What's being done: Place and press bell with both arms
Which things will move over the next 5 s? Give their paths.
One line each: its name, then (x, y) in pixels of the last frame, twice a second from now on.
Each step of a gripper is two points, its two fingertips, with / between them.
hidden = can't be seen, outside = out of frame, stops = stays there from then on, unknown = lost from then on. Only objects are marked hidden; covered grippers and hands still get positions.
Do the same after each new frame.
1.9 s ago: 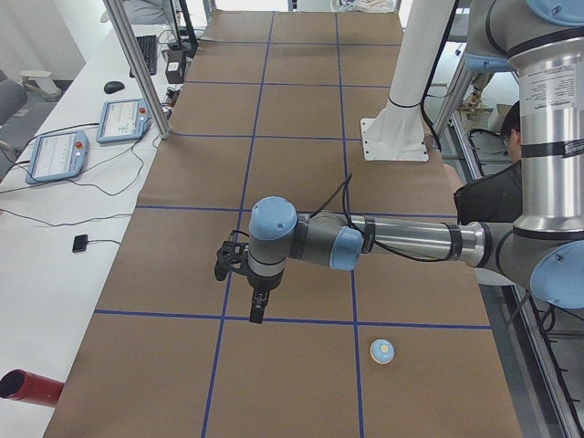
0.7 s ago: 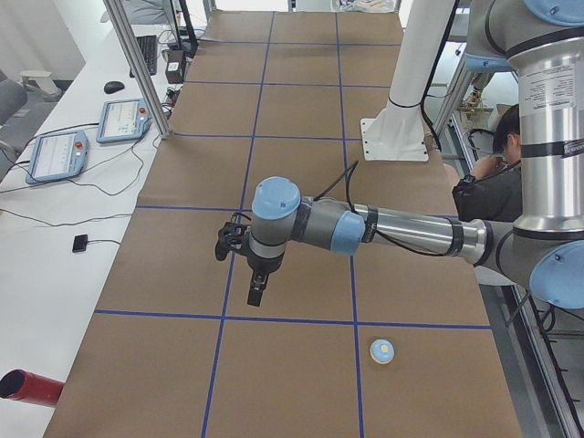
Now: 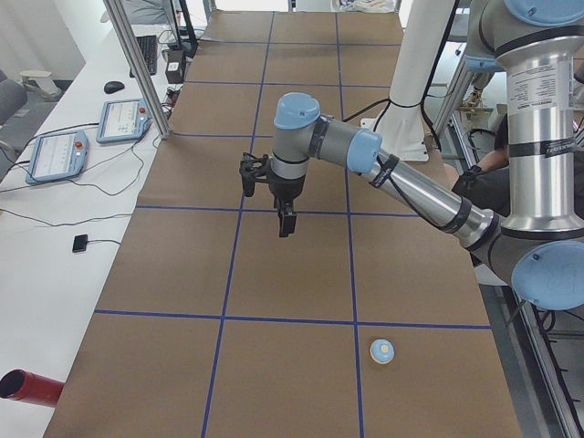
robot's left gripper: (285, 232)/(279, 206) (310, 224)/(292, 207) (340, 232)/(316, 226) (368, 253)/(340, 253) (390, 288)/(360, 290) (397, 313)/(367, 316) (400, 332)/(369, 333) (399, 339)/(368, 340) (399, 341)/(368, 341) (399, 346)/(368, 347) (399, 353)/(368, 353)

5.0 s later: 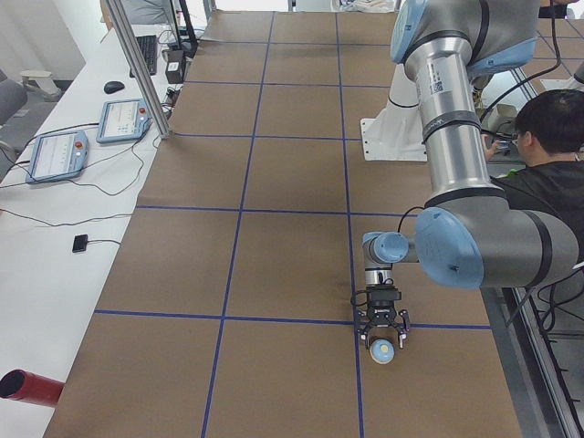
small blue bell: (382, 351) (382, 351) (385, 352) (390, 347) (382, 322) (342, 277) (269, 210) (242, 162) (240, 136) (243, 126) (246, 123)
robot's left gripper: (399, 353)/(368, 353) (399, 355)/(368, 355) (396, 358)/(373, 357) (402, 353)/(378, 353) (398, 326)/(374, 326) (326, 266)/(307, 264) (267, 215)/(254, 210) (239, 167)/(234, 158) (235, 139)/(237, 129) (240, 130)/(244, 120) (241, 130)/(245, 120)

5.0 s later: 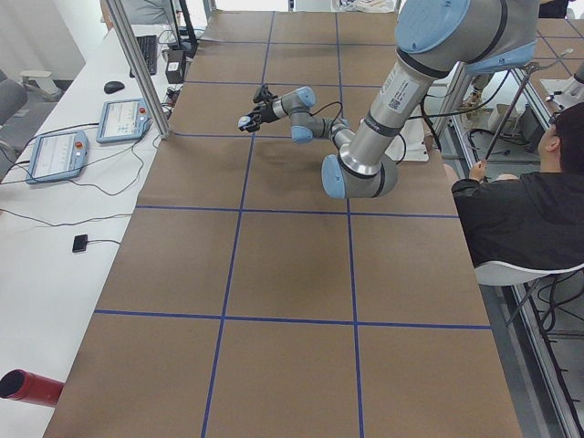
small blue bell: (245, 123) (248, 126) (251, 128) (254, 131) (257, 133) stops
robot's left gripper: (241, 129)/(245, 120) (244, 134)/(248, 125) (247, 134)/(251, 126) (249, 136)/(254, 127) (252, 138)/(256, 129) (253, 135)/(259, 124) (240, 125)/(247, 112) (208, 134)/(218, 121) (192, 179)/(205, 166) (196, 236)/(212, 218) (216, 288)/(232, 266)
robot's right gripper: (293, 10)/(293, 3) (293, 10)/(293, 3) (293, 10)/(292, 4) (293, 11)/(292, 4) (293, 11)/(292, 4) (293, 11)/(292, 4) (287, 11)/(286, 4) (275, 24)/(274, 17) (253, 50)/(253, 42) (250, 75)/(252, 70) (256, 93)/(256, 93)

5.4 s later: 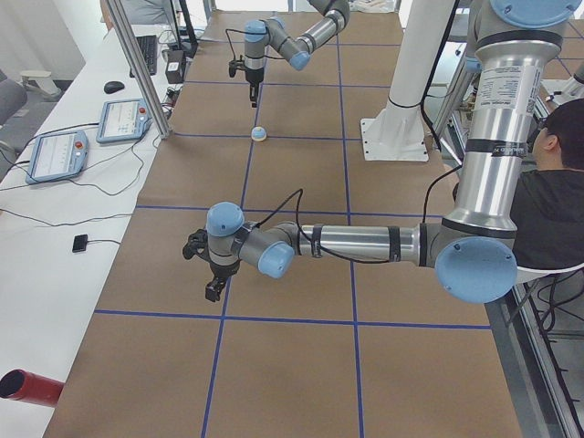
robot's right gripper: (255, 108)/(255, 108) (255, 118)/(255, 118) (255, 124)/(255, 124) (256, 128)/(256, 128) (257, 129)/(257, 129) (259, 130)/(259, 130) (259, 130)/(259, 130) (255, 124)/(255, 124) (254, 99)/(255, 94) (258, 62)/(256, 52) (271, 32)/(267, 24)

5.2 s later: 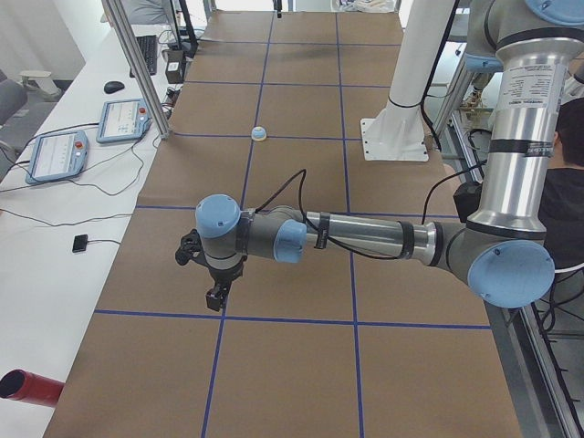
robot's left gripper: (222, 306)/(238, 277) (222, 306)/(239, 277) (235, 312)/(250, 282) (245, 316)/(257, 284) stops
robot's right gripper: (280, 21)/(277, 14) (293, 12)/(290, 6) (298, 11)/(296, 5) (299, 10)/(297, 4) (297, 7)/(296, 0) stops

